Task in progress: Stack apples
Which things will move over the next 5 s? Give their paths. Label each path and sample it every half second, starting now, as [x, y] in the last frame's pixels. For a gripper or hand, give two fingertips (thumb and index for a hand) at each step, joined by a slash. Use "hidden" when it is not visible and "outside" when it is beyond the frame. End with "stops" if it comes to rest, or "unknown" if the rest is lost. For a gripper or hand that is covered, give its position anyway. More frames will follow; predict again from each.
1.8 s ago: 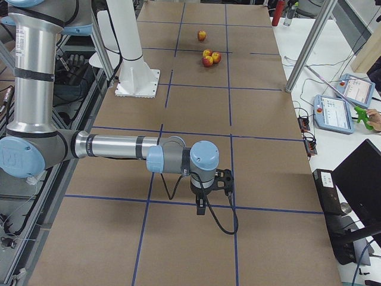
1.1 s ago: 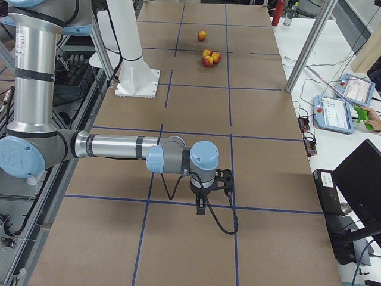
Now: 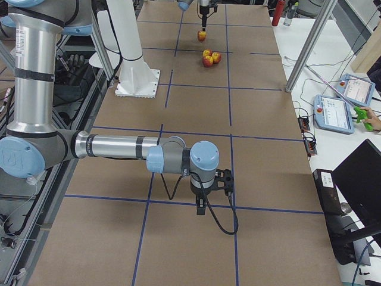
red-yellow apple: [202, 36] [202, 36] [202, 36] [202, 36] [202, 35] [205, 36] [207, 42] [209, 49] stops
robot's left gripper: [205, 30]/[204, 34] [203, 31]/[202, 35] [203, 32]/[202, 36] [203, 36]/[202, 40] [202, 38]/[202, 42] [206, 39]/[207, 41] [212, 48]/[213, 51] [210, 52]/[211, 56] stops

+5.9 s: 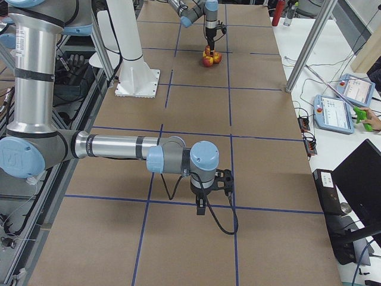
human hand: [360, 108]/[362, 121] [360, 108]/[362, 121] [360, 113]/[359, 120] [361, 119]/[357, 118] stops
robot's left gripper: [210, 52]/[211, 57] [210, 49]/[211, 54] [214, 31]/[216, 36] [215, 8]/[214, 14] outside outside outside outside stops

